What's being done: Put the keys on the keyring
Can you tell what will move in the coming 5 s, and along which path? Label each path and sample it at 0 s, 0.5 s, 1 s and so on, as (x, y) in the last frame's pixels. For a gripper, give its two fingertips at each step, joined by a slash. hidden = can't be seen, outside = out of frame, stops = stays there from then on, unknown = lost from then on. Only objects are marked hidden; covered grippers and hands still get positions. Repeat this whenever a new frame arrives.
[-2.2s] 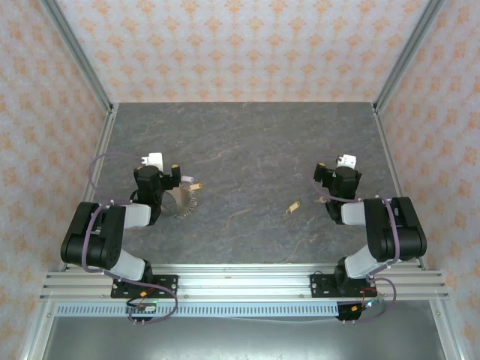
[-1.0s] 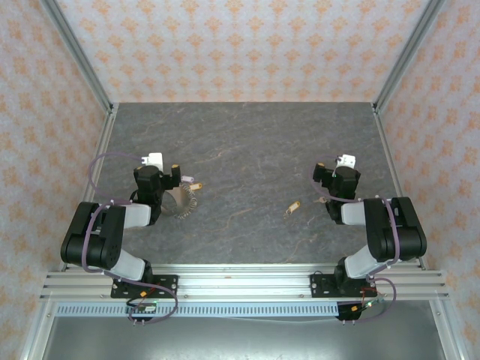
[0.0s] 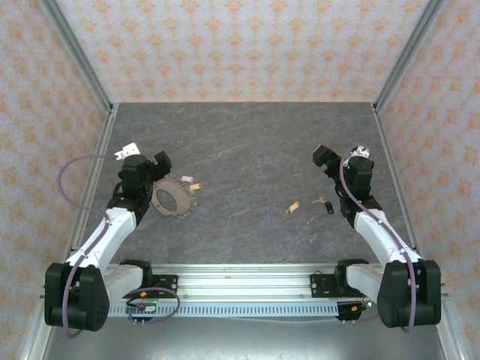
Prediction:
metal keyring plate with tagged keys: (175, 197) (175, 197) (175, 197) (178, 197) (183, 197) (196, 201) (212, 205) (228, 209) (229, 210) (232, 211) (237, 214)
robot's left gripper: (135, 167)/(160, 155) (161, 180)/(179, 168) (165, 188)/(183, 175) (171, 195)/(190, 184) (178, 197)/(191, 191) (205, 205)/(213, 205) (230, 210)/(238, 213) (204, 209)/(217, 207) (205, 220)/(216, 215) (211, 217)/(221, 212) (217, 211)/(227, 207)
robot's right gripper: (321, 149)/(340, 161) (298, 165)/(308, 175) (289, 163)/(300, 172) (289, 163)/(300, 173) (288, 165)/(299, 176) (283, 168)/(292, 178) (270, 169)/(279, 175) (232, 178)/(240, 180) (228, 188)/(236, 189) (237, 196)/(243, 197) (240, 206)/(246, 207)

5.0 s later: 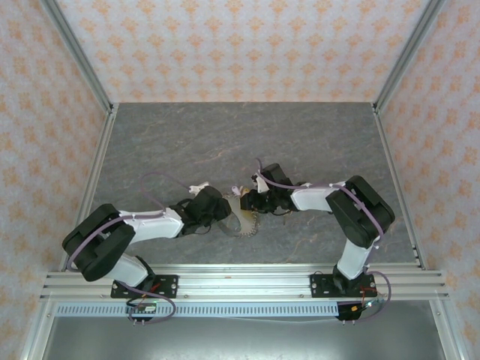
metal keyring plate with tagged keys: (237, 214) (236, 216) (238, 211) (241, 197) (241, 186) (240, 181) (238, 177) (239, 162) (233, 167) stops
robot's left gripper: (217, 211)/(227, 207) (218, 209)/(228, 205) (216, 203)/(228, 198) (208, 200)/(226, 191) (220, 191)/(231, 184) (232, 182)/(234, 180) (230, 173)/(230, 173) (231, 155)/(231, 155) (225, 163)/(225, 163) (229, 159)/(229, 159) (229, 161)/(229, 161)
robot's right gripper: (240, 206)/(246, 207) (243, 211)/(246, 211) (248, 206)/(248, 206) (254, 192)/(254, 192) (256, 185)/(256, 185) (256, 181)/(256, 181) (257, 175)/(262, 178) (279, 161)/(291, 158) (256, 187)/(261, 181) (243, 194)/(246, 188) (237, 191)/(240, 186)

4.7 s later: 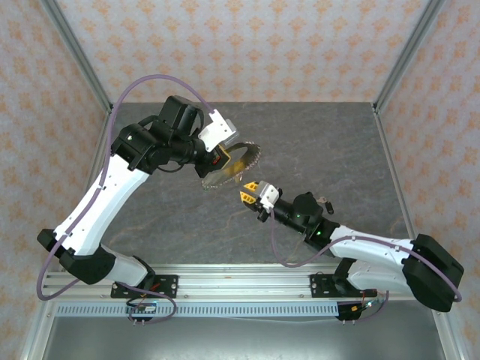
metal keyring plate with tagged keys: (232, 166) (232, 167) (232, 169) (233, 169) (230, 168) (231, 171) stops
robot's left gripper: (228, 158)/(228, 158) (229, 160)/(229, 160) (229, 161)/(229, 161) (230, 162)/(230, 162) (228, 160)/(228, 161) (229, 164)/(229, 164) (231, 169)/(231, 169) (231, 169)/(231, 169) (229, 168)/(229, 168) stops
robot's right gripper: (242, 192)/(245, 186) (235, 190)/(237, 185) (234, 189)/(236, 185) (236, 187)/(239, 182) (247, 196)/(250, 191) (240, 198)/(243, 194) (234, 197)/(237, 192) (233, 195)/(235, 191) (233, 192)/(235, 188) stops

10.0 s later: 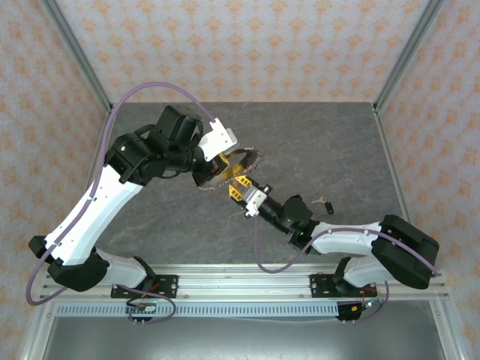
metal keyring plate with tagged keys: (229, 169) (229, 169) (229, 169) (229, 169) (229, 169) (229, 170) (229, 171) (228, 172) (225, 173) (223, 175) (223, 183)
robot's left gripper: (227, 163)/(227, 163) (226, 163)/(226, 163) (227, 163)/(227, 163) (226, 163)/(226, 163) (226, 163)/(227, 163) (227, 164)/(227, 164) (226, 164)/(226, 164) (226, 163)/(226, 163) (221, 159)/(222, 160) (224, 167)/(228, 170) (215, 174)/(222, 175)
robot's right gripper: (231, 184)/(236, 178) (231, 182)/(234, 178) (231, 183)/(236, 177) (232, 185)/(237, 178) (234, 183)/(237, 179) (233, 182)/(235, 178) (233, 181)/(235, 179) (235, 179)/(235, 179) (239, 177)/(239, 177) (239, 179)/(239, 179) (238, 185)/(238, 185)

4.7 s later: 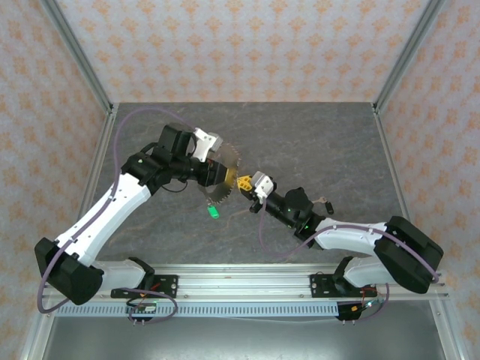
metal keyring plate with tagged keys: (222, 175) (223, 187) (225, 199) (226, 208) (229, 205) (230, 206) (223, 217) (219, 226) (226, 218) (239, 221) (244, 221)
robot's left gripper: (222, 170)/(228, 173) (216, 178)/(223, 180) (220, 195)/(227, 196) (206, 196)/(218, 197) (208, 186)/(215, 187) (204, 168)/(216, 172) (198, 166)/(210, 169) (197, 171)/(208, 173) (203, 182)/(212, 184) (228, 191)/(236, 199) (233, 198)/(238, 208)
robot's right gripper: (239, 179)/(239, 179) (238, 191)/(238, 191) (241, 208)/(241, 208) (241, 211)/(241, 211) (237, 202)/(237, 202) (238, 193)/(238, 193) (234, 224)/(234, 224) (231, 236)/(231, 236) (240, 208)/(240, 208) (248, 209)/(248, 209) (250, 204)/(250, 204)

